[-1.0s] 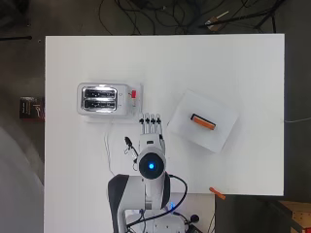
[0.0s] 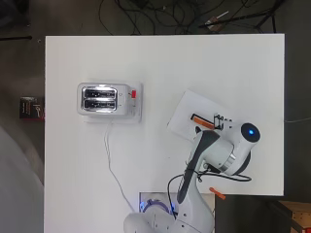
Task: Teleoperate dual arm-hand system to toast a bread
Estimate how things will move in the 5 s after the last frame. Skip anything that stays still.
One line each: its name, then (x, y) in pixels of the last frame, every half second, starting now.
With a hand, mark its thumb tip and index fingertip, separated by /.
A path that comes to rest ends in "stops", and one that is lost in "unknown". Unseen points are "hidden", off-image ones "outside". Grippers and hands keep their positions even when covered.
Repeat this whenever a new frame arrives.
slice of bread: (204, 123) (204, 122) (204, 122) (181, 111) (153, 97) (131, 90) (118, 91) (105, 92) stops
five-fingered robot hand: (197, 128)/(215, 116) (199, 126)/(211, 116) (200, 125)/(207, 115) (180, 115)/(184, 106) (154, 102)/(156, 94) (137, 93)/(140, 82) (133, 90)/(143, 72) (129, 87)/(147, 62) (132, 91)/(147, 67) (133, 94)/(146, 73) (129, 96)/(143, 73)

